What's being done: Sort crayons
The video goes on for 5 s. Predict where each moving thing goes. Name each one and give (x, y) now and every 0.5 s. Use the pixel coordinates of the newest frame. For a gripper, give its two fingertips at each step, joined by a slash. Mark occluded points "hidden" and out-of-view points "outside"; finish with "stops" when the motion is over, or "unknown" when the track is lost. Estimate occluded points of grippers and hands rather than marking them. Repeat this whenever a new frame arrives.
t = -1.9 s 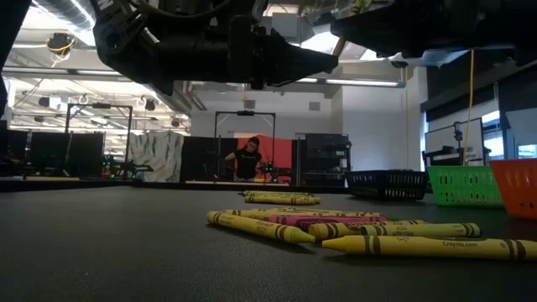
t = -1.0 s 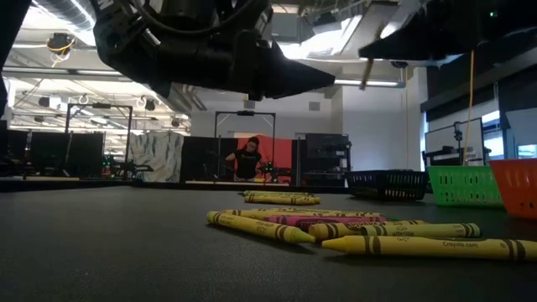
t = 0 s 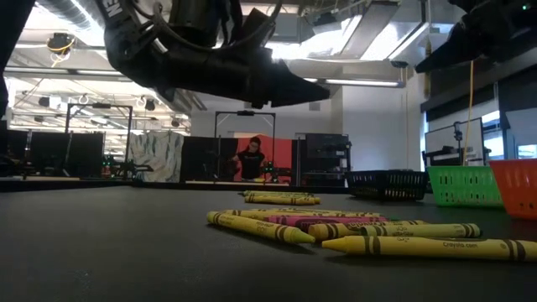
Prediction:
yellow-wrapped crayon: (428, 67) (430, 86) (409, 105) (391, 154) (392, 171) hidden hidden hidden hidden hidden hidden
green crayon: (268, 193) (268, 193) (268, 193) (268, 193) (268, 193) (268, 193) (268, 193) (268, 193) (268, 193) (268, 193) (273, 170)
left gripper: (330, 93)/(327, 96) (328, 96)/(326, 99) (328, 96)/(326, 99) (324, 113)/(321, 116) (321, 123)/(318, 126) (307, 135)/(306, 136) (285, 148)/(289, 145) (263, 161)/(271, 154) (250, 176)/(259, 170) (244, 192)/(250, 190) (254, 173)/(258, 170)
right gripper: (415, 68)/(417, 71) (416, 84)/(419, 87) (399, 104)/(402, 107) (382, 156)/(385, 158) (382, 170)/(385, 170) (378, 164)/(382, 164) (373, 144)/(377, 145) (367, 124)/(372, 127) (365, 117)/(370, 120) stops

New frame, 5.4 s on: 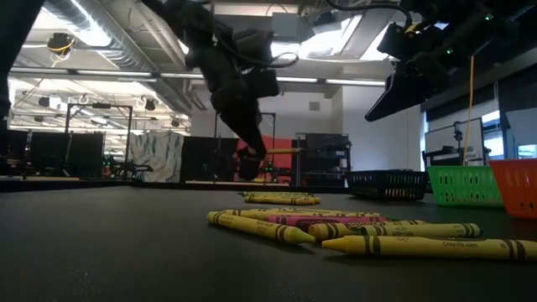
green crayon: (277, 151) (341, 110) (326, 78) (330, 74) hidden hidden hidden hidden hidden hidden hidden
left gripper: (262, 157)/(265, 154) (324, 123)/(327, 119) (321, 91)/(319, 93) (321, 92)/(319, 94) (321, 95)/(318, 97) (320, 100)/(316, 103) (320, 104)/(314, 109) (313, 131)/(311, 133) (306, 158)/(308, 157) (303, 176)/(307, 173) (306, 178)/(311, 175)
right gripper: (365, 117)/(370, 120) (357, 108)/(362, 112) (332, 86)/(337, 90) (324, 74)/(328, 78) outside outside outside outside outside (396, 110)/(401, 116) (399, 124)/(405, 130)

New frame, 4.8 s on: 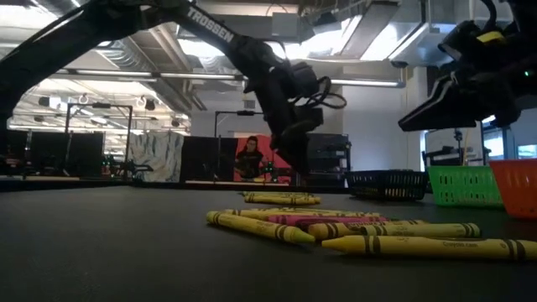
left gripper: (305, 179)/(309, 175) (308, 178)/(313, 175) (278, 181)/(283, 179) (270, 188)/(275, 185) (270, 192)/(274, 190) (271, 193)/(275, 191) (274, 189)/(277, 187) (276, 168)/(280, 166) (261, 135)/(261, 135) (247, 119)/(244, 121) (242, 117)/(239, 120)
right gripper: (399, 122)/(404, 129) (399, 125)/(405, 132) (399, 125)/(405, 132) (399, 125)/(405, 132) (399, 125)/(405, 132) (399, 125)/(405, 132) (399, 125)/(405, 131) (398, 122)/(404, 128) (364, 126)/(369, 131) (324, 148)/(330, 149) (302, 180)/(307, 179)

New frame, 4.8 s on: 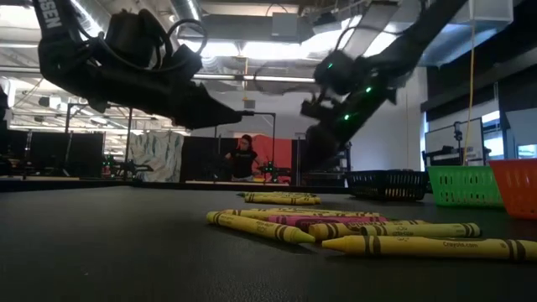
yellow-green crayon: (291, 195) (294, 195) (299, 192) (313, 184) (343, 142) (435, 110) hidden hidden hidden hidden hidden
left gripper: (243, 117)/(239, 120) (242, 117)/(238, 120) (242, 115)/(239, 118) (244, 107)/(240, 111) (245, 102)/(241, 105) (245, 96)/(242, 100) (254, 72)/(251, 76) (256, 70)/(253, 75) (256, 73)/(253, 78) (256, 78)/(253, 82) (256, 83)/(253, 87)
right gripper: (302, 171)/(308, 169) (301, 194)/(306, 192) (305, 192)/(308, 191) (312, 186)/(316, 186) (349, 142)/(353, 142) (449, 111)/(455, 110) outside outside (443, 123)/(451, 128) (338, 139)/(343, 143) (303, 178)/(308, 178)

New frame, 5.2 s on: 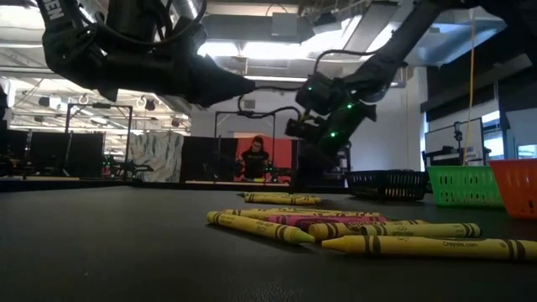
yellow-wrapped crayon: (276, 194) (276, 194) (288, 182) (351, 157) (444, 127) hidden hidden hidden hidden hidden hidden
left gripper: (256, 85)/(253, 89) (255, 90)/(252, 93) (255, 93)/(251, 96) (255, 94)/(251, 97) (255, 93)/(252, 97) (256, 91)/(252, 94) (257, 90)/(253, 93) (252, 116)/(253, 117) (246, 155)/(251, 152) (255, 188)/(260, 185) (250, 193)/(255, 191)
right gripper: (289, 193)/(294, 192) (289, 194)/(293, 193) (301, 182)/(305, 182) (369, 155)/(374, 155) (469, 124)/(476, 124) outside outside outside (403, 113)/(410, 119) (358, 96)/(362, 99) (360, 111)/(365, 115)

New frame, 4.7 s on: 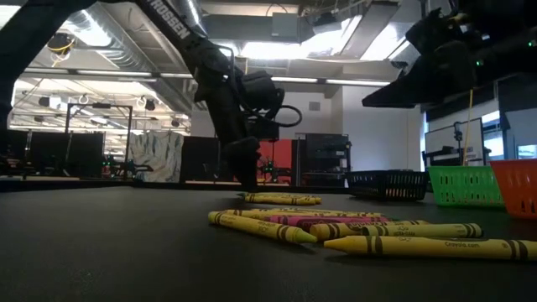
dark green crayon: (268, 195) (264, 194) (286, 139) (320, 73) (329, 62) (339, 71) (411, 82) hidden hidden hidden hidden
left gripper: (249, 193)/(255, 190) (251, 193)/(254, 191) (278, 143)/(281, 140) (317, 81)/(316, 82) (328, 70)/(325, 73) (327, 82)/(323, 87) (321, 102)/(317, 106) (319, 109)/(314, 112) (311, 121)/(307, 124) (267, 168)/(274, 163) (249, 189)/(257, 185)
right gripper: (362, 102)/(366, 105) (360, 117)/(364, 121) (354, 111)/(359, 105) (329, 72)/(334, 63) (319, 58)/(322, 55) (322, 63)/(325, 66) (397, 84)/(402, 88) outside (514, 136)/(525, 138) (447, 116)/(462, 120) (430, 113)/(447, 116)

